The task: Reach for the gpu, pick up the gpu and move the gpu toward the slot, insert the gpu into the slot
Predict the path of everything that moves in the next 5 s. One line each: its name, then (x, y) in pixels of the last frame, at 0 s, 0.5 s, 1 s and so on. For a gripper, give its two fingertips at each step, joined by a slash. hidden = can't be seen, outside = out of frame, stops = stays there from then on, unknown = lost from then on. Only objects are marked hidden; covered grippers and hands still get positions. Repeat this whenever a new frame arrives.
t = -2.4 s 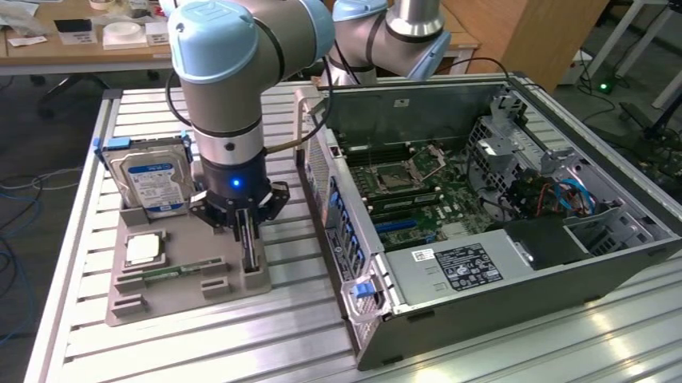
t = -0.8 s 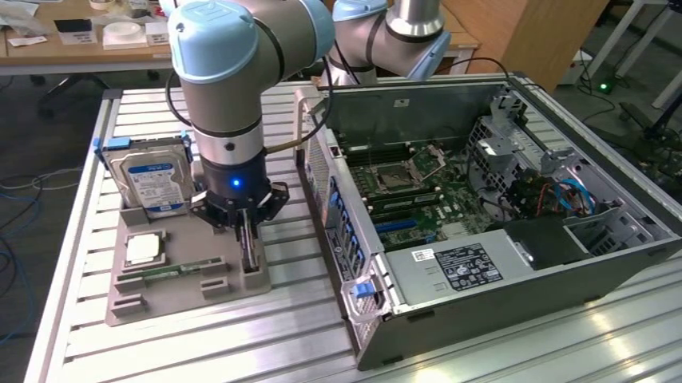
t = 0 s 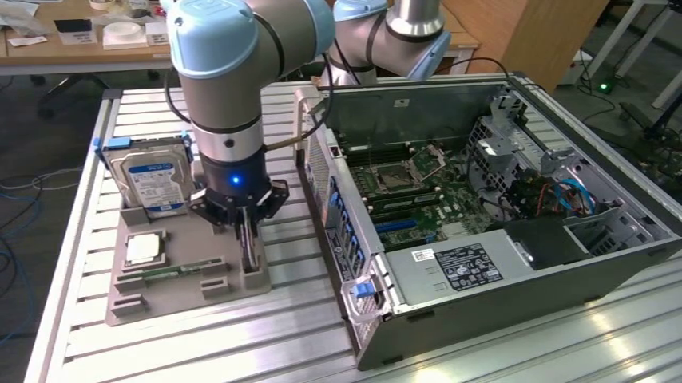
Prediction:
graphics card: (245, 222) (244, 218) (244, 213) (243, 209) (241, 203) (241, 197) (240, 190) (238, 182) (236, 171) (234, 158) (232, 145)
gripper: (252, 233)/(239, 235) (251, 228)/(239, 229) (250, 221)/(237, 222) (250, 214)/(236, 216) (249, 208)/(235, 210) (248, 202)/(234, 203) (247, 194)/(233, 196) (246, 186)/(232, 187) (245, 176)/(230, 178) (244, 165)/(228, 166) (242, 152)/(226, 153)

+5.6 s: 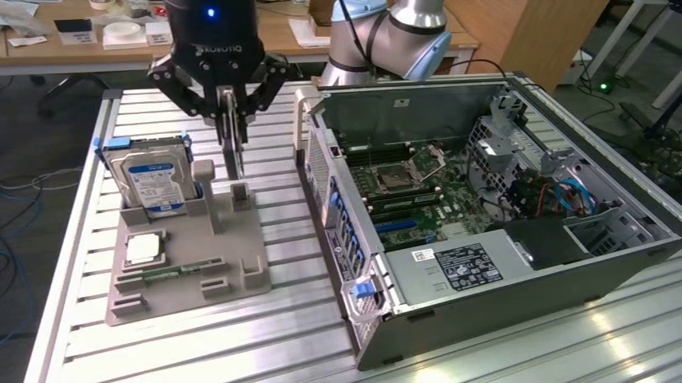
graphics card: (230, 129) (231, 124) (232, 120) (232, 116) (239, 117) (255, 116) (276, 115) (297, 113) (318, 112) (339, 110) (361, 109)
gripper: (241, 138)/(224, 139) (240, 129)/(223, 130) (240, 127)/(223, 128) (243, 128)/(226, 129) (249, 131)/(232, 132) (263, 129)/(246, 131) (282, 128)/(266, 129) (302, 127)/(286, 128) (320, 125)/(305, 126) (338, 124)/(323, 125) (358, 122)/(344, 123)

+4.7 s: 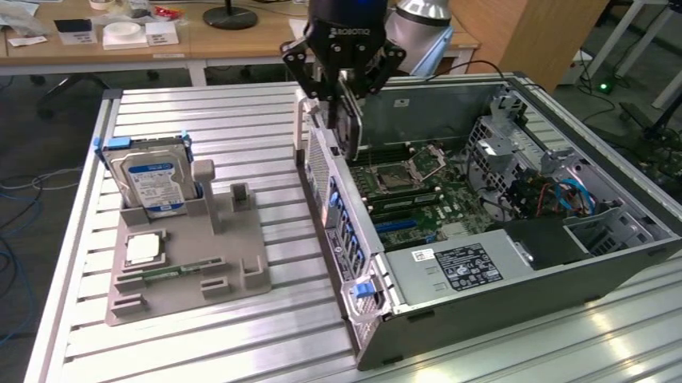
graphics card: (347, 110) (370, 109) (391, 108) (408, 106) (425, 104) (443, 103) (460, 101) (466, 101) (472, 100) stops
gripper: (346, 123)/(331, 124) (365, 122)/(351, 123) (389, 120)/(375, 121) (412, 119)/(399, 120) (428, 118)/(415, 119) (443, 117)/(430, 117) (457, 116)/(445, 116) (470, 115)/(459, 116) stops

